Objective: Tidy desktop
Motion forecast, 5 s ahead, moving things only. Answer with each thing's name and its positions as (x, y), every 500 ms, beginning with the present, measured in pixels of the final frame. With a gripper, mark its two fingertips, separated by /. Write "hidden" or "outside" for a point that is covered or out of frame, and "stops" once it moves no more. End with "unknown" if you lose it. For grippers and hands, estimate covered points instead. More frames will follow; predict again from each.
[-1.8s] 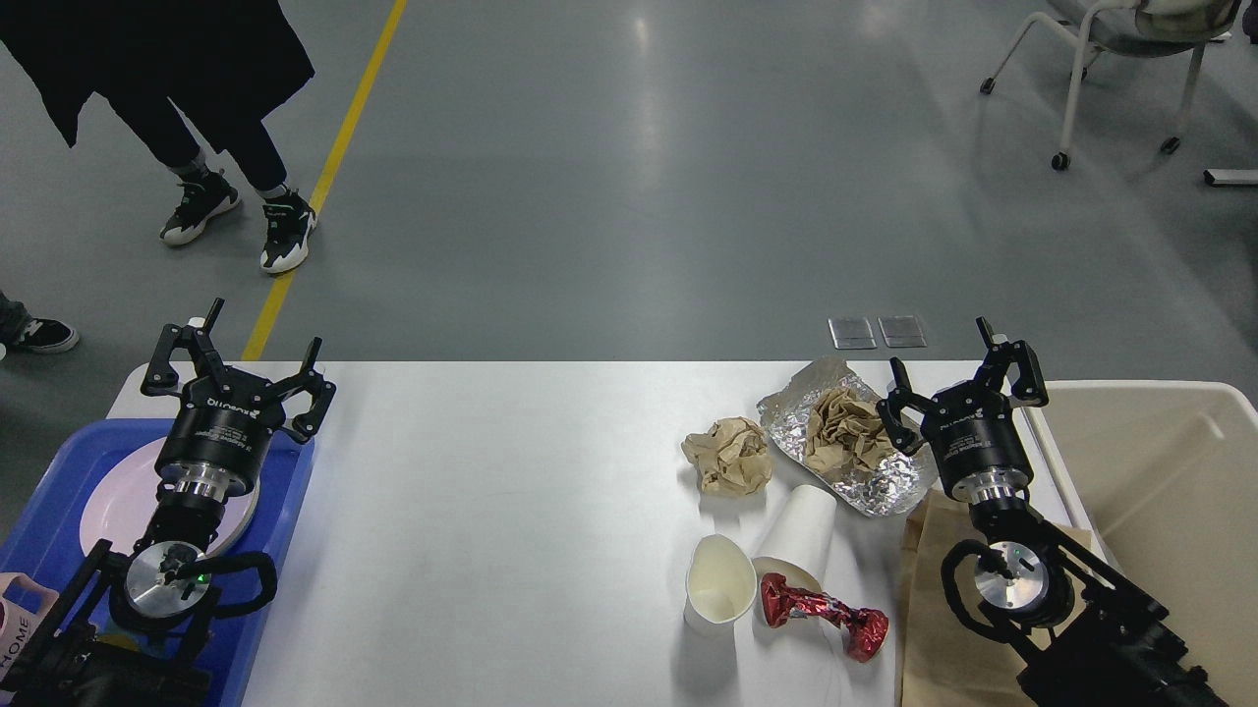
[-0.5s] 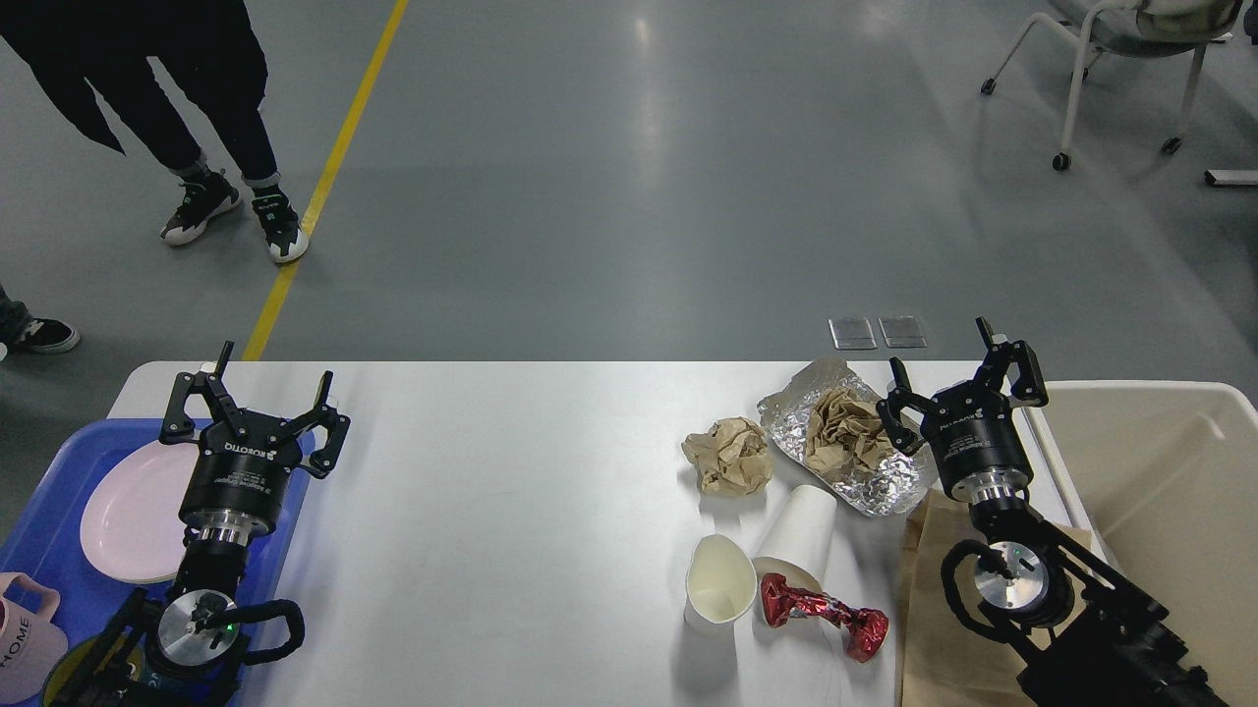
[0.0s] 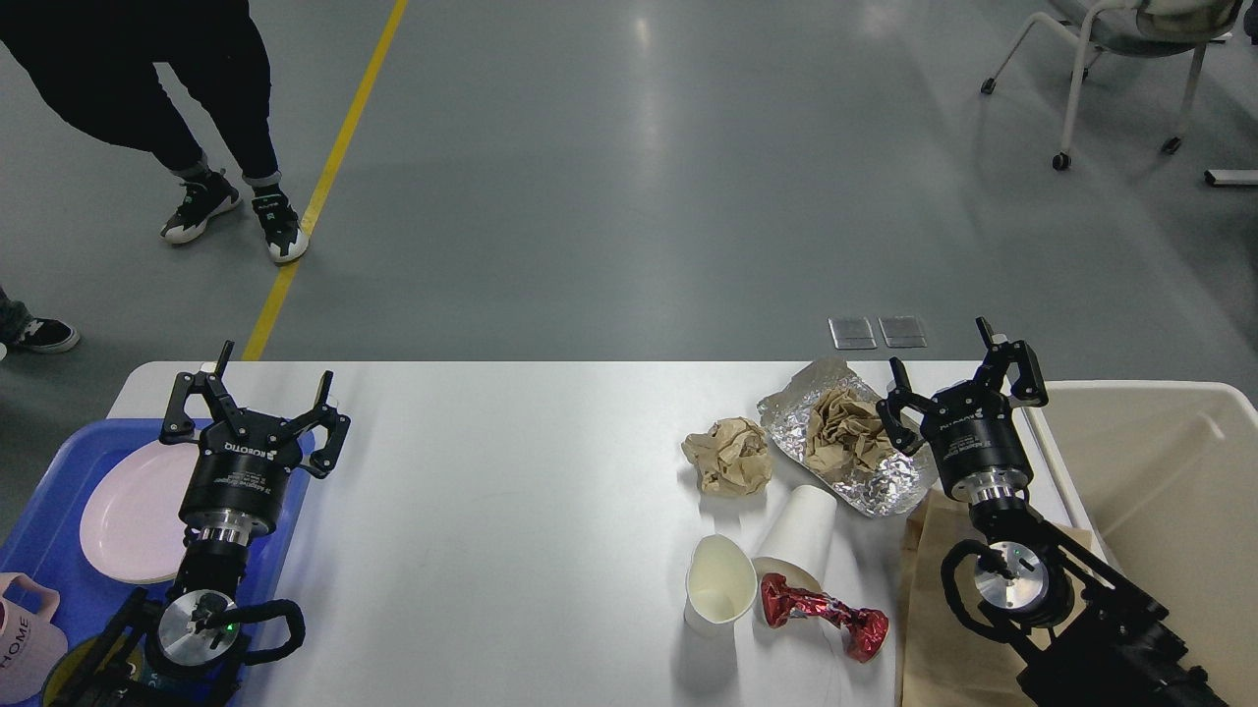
robot's right gripper: (973, 316)/(896, 353) (973, 316)/(896, 353) (1011, 298)/(927, 330) (1003, 310)/(921, 343) (999, 295)/(915, 328) (954, 246)/(906, 312) (882, 276)/(931, 327) (959, 370)/(1067, 380) (958, 422)/(1081, 422) (997, 463)/(1112, 479) (1031, 537)/(1127, 561)

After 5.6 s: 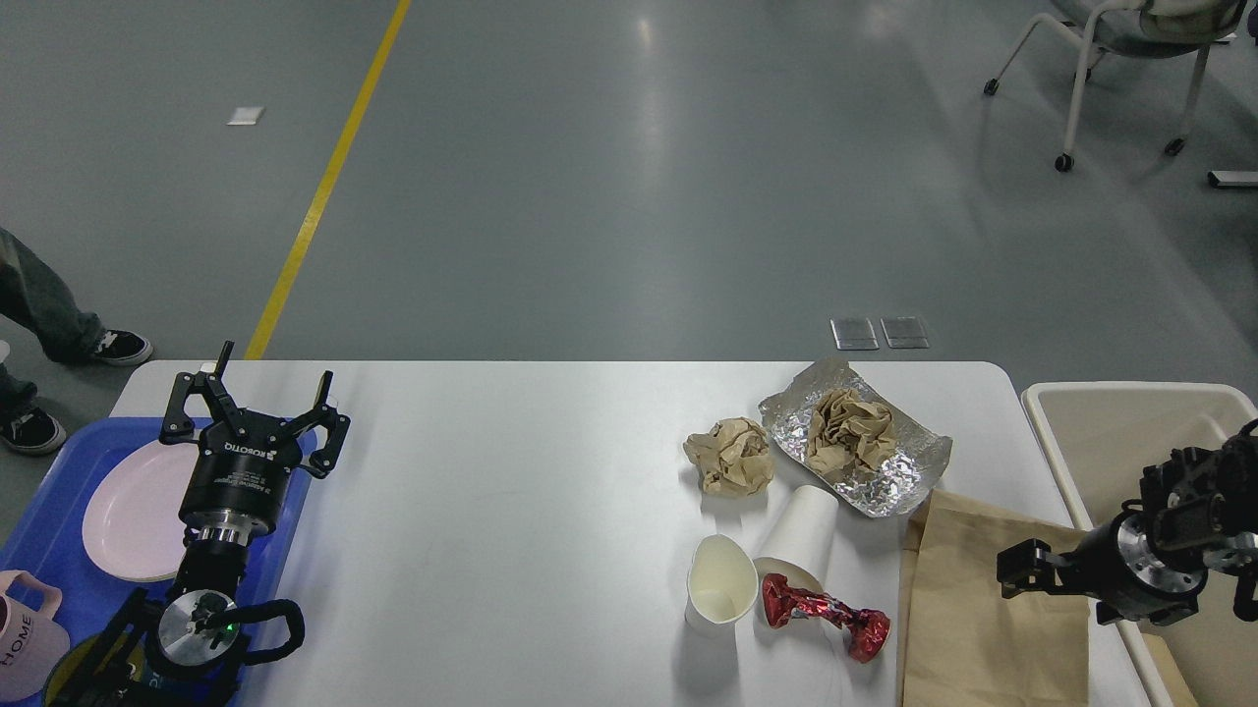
brown paper bag: (997, 605) (1000, 617) (1002, 650) (1003, 610) (1004, 504) (1010, 453) (1177, 446) (1242, 506) (1221, 567) (1207, 597) (1203, 604)
robot's right gripper: (1012, 590)/(1100, 613) (1026, 628)/(1040, 632) (1033, 647)/(1033, 647) (1041, 625)/(1041, 625) (1048, 496)/(1048, 496) (1030, 443)/(1030, 443) (1214, 444)/(1214, 444) outside outside (1225, 586)/(1225, 586) (1218, 601)/(1218, 601)

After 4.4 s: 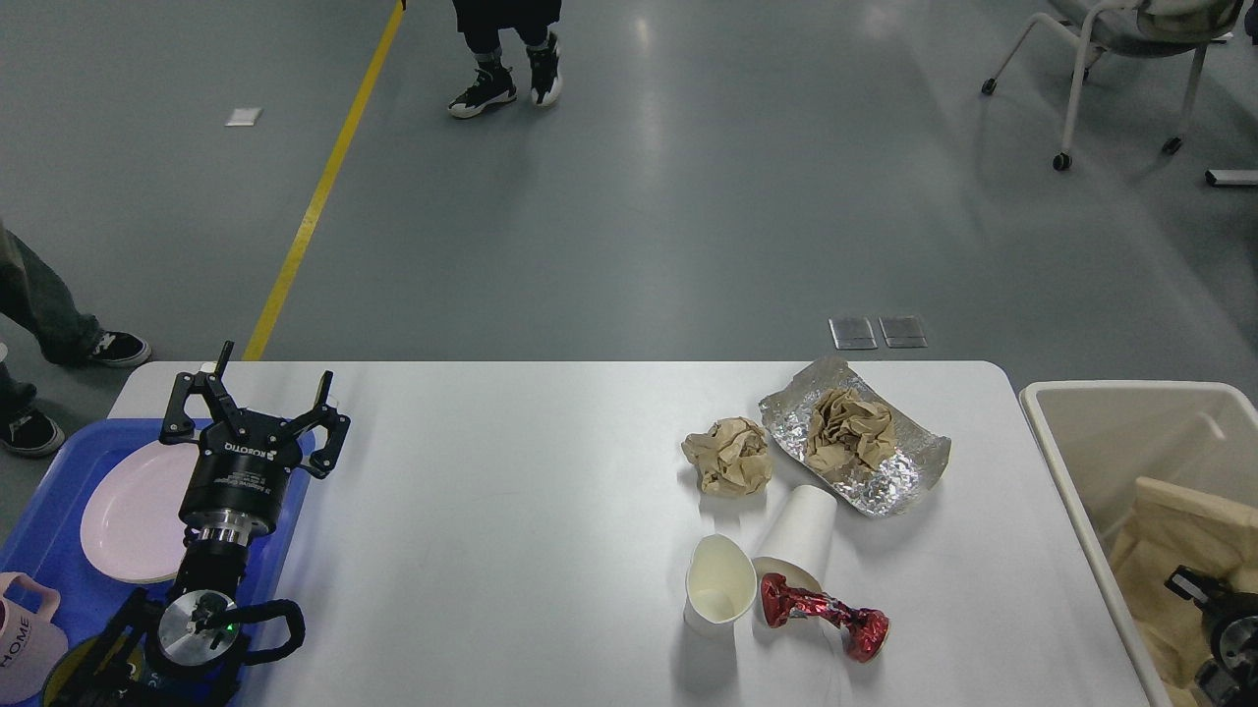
brown paper bag: (1207, 595) (1205, 605) (1193, 601) (1160, 618) stops
robot's right gripper: (1226, 585)/(1226, 585) (1219, 601)/(1219, 601) (1176, 580)/outside (1180, 560)/outside (1129, 421)/(1224, 450) (949, 338)/(1058, 347) (853, 394)/(970, 395) (839, 357)/(942, 367) (798, 408)/(874, 424) (807, 405)/(878, 418) (824, 413)/(892, 427)

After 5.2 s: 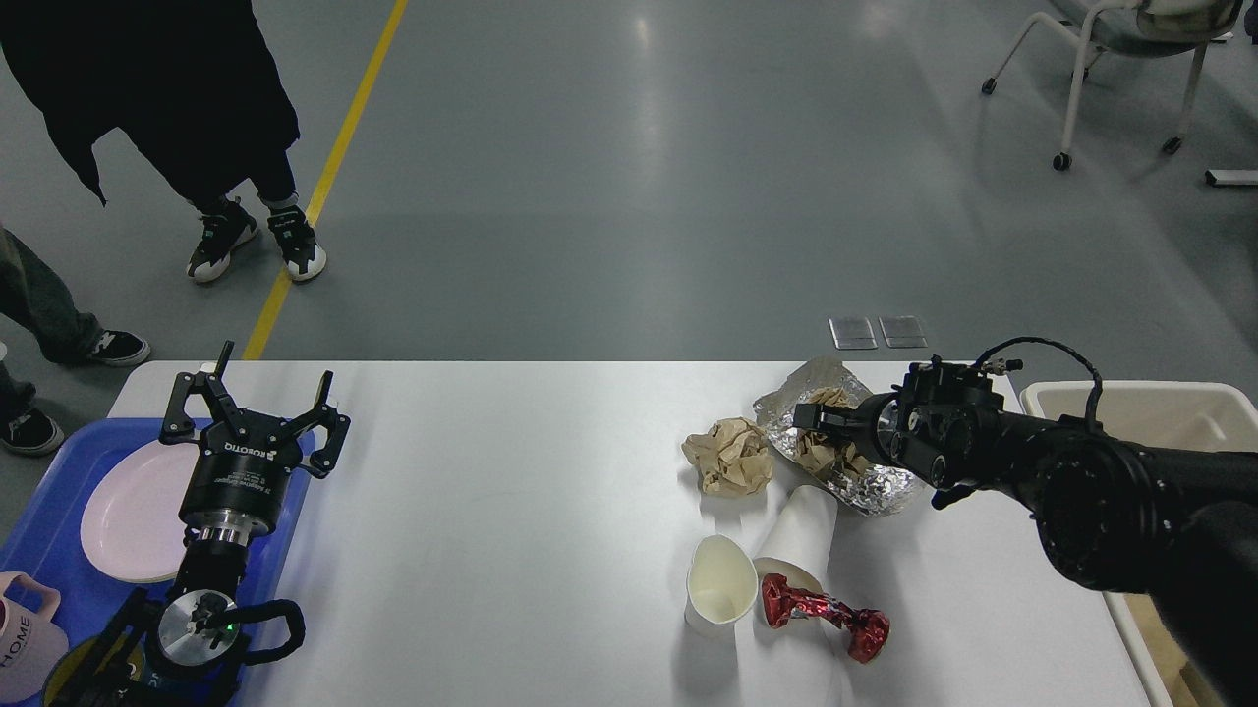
crumpled brown paper: (831, 432) (826, 432) (835, 437) (853, 429) (893, 399) (943, 413) (1111, 428) (1243, 464) (1230, 562) (1216, 588) (1219, 591)
robot's right gripper: (809, 419)/(877, 432) (821, 430)/(857, 436) (855, 447)/(855, 447) (870, 434)/(870, 434) (903, 409)/(903, 409) (953, 423)/(953, 423) (1159, 382)/(1159, 382) outside (1245, 579)/(1245, 579) (1217, 618)/(1217, 618) (1194, 576)/outside

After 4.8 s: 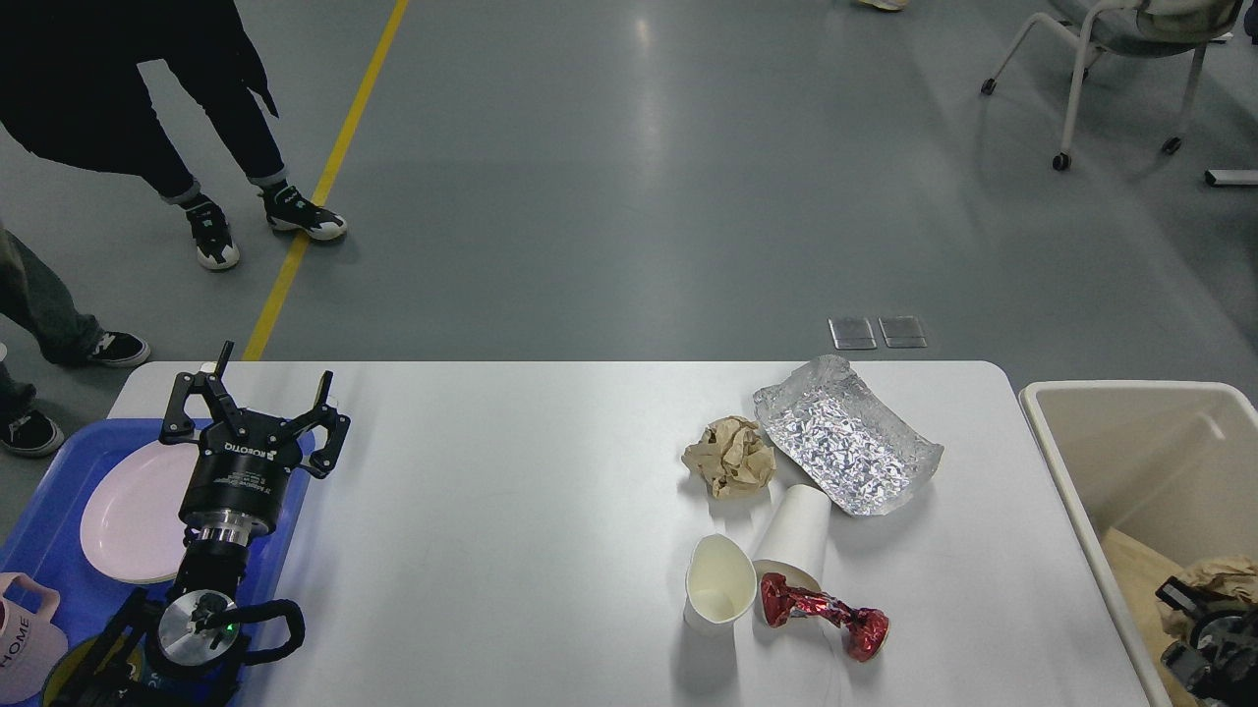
robot's right gripper: (1184, 598)/(1256, 648) (1188, 576)/outside (1189, 534)/outside (1101, 354)/(1198, 380) (892, 313)/(1000, 309) (831, 395)/(944, 387) (882, 385)/(987, 390) (893, 443)/(971, 480) (868, 473)/(929, 518) (877, 496)/(896, 513) (898, 511)/(898, 511)

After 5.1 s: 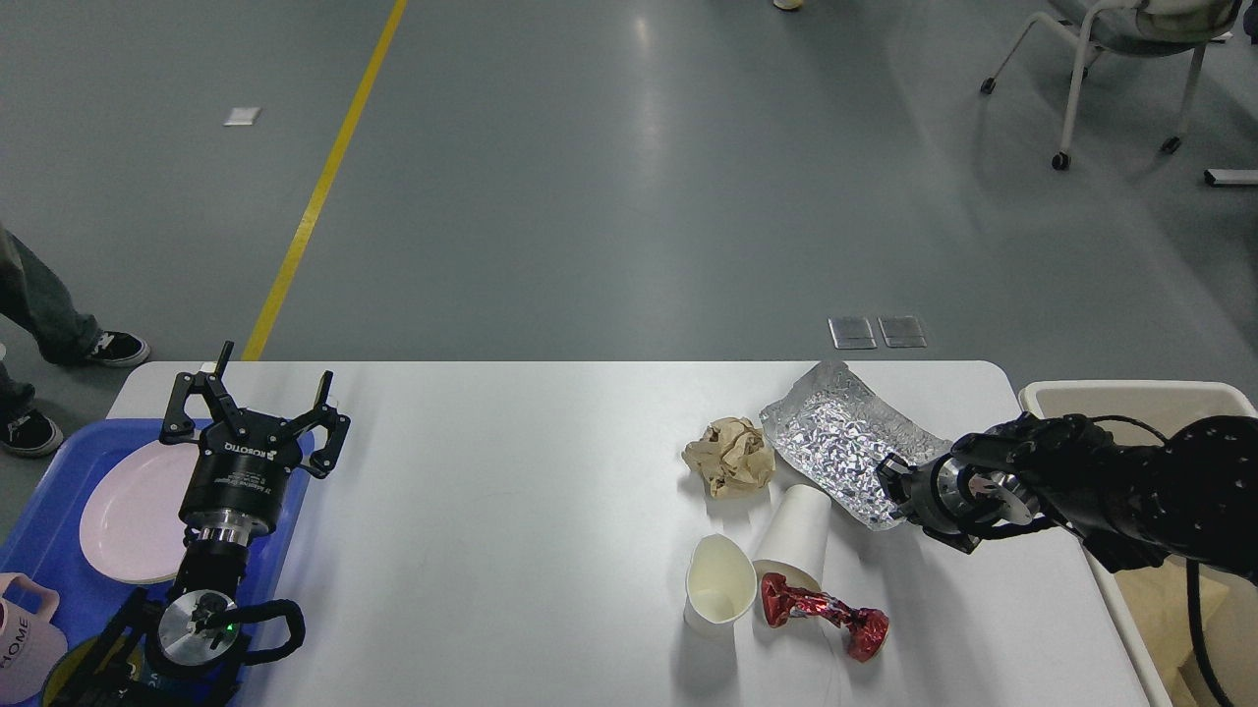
aluminium foil tray: (853, 444) (851, 432) (896, 378) (946, 381) (1189, 403) (1238, 470) (1204, 521) (1170, 573) (1156, 605) stops
robot's right gripper: (900, 512)/(900, 512) (904, 502)/(904, 502) (972, 446)/(972, 446) (1020, 455)/(1020, 455) outside outside (1235, 622)/(1235, 622) (1206, 585)/outside (1200, 583)/outside (1113, 452)/(1194, 500) (928, 338)/(1025, 355)

